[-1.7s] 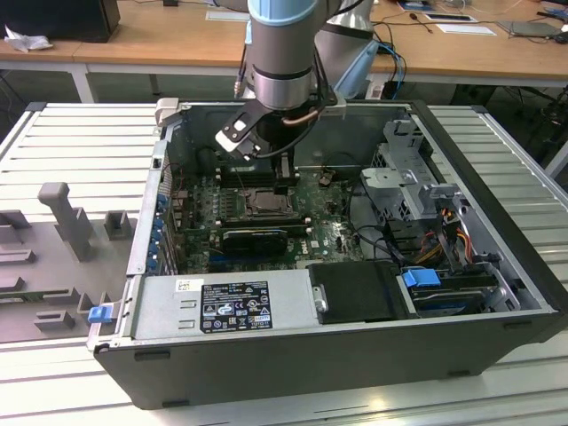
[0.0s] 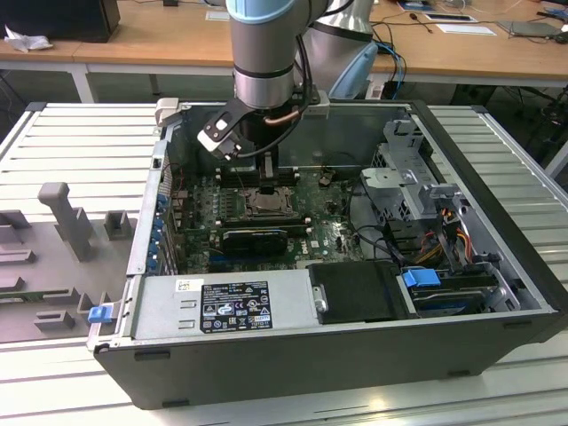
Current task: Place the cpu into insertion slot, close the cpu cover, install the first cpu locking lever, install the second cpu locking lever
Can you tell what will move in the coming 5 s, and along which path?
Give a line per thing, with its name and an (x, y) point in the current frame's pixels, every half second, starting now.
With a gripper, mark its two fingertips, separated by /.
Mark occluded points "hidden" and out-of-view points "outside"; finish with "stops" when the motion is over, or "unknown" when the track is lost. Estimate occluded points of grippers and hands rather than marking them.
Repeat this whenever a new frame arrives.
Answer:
gripper: (267, 195)/(267, 194) (267, 194)/(267, 193) (267, 192)/(267, 192) (267, 191)/(267, 190) (267, 189)/(267, 188) (268, 185)/(268, 185) (268, 181)/(268, 181) (268, 172)/(268, 172) (269, 168)/(269, 168) stops

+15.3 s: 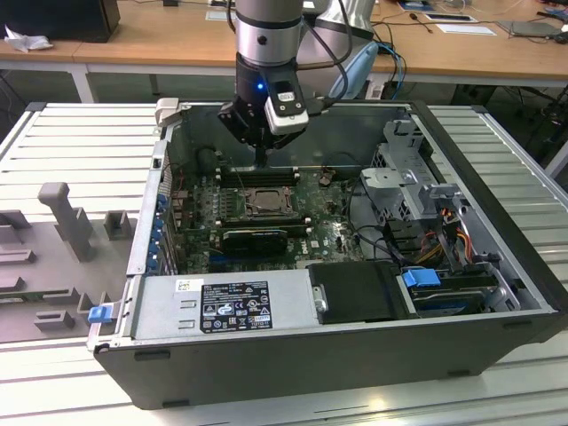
gripper: (261, 166)/(261, 166) (260, 166)/(260, 166) (259, 167)/(259, 167) (259, 169)/(258, 169) (253, 170)/(253, 170) (247, 170)/(247, 170) (237, 171)/(237, 171) (230, 174)/(229, 174) (226, 173)/(226, 173) (225, 170)/(225, 170) (225, 166)/(224, 166)

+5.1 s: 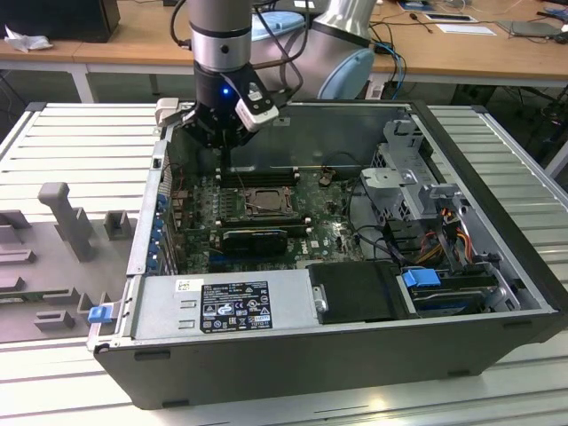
thin metal CPU locking lever: (238, 174) (245, 176) (252, 178) (259, 180) (263, 181) stops
gripper: (225, 166)/(225, 166) (235, 165)/(235, 165) (246, 165)/(245, 165) (248, 166)/(248, 166) (249, 165)/(248, 165) (251, 169)/(250, 169) (253, 173)/(253, 173) (257, 175)/(257, 175) (261, 175)/(261, 175) (267, 176)/(267, 176) (270, 177)/(270, 177)

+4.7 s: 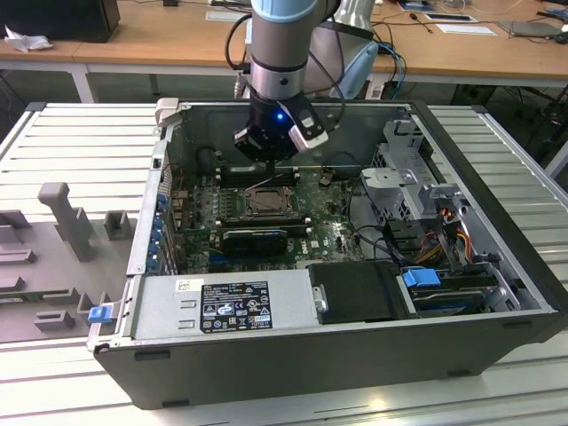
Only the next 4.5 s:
gripper: (269, 176)/(268, 176) (271, 177)/(271, 177) (272, 180)/(272, 180) (274, 182)/(273, 182) (274, 184)/(274, 184) stops

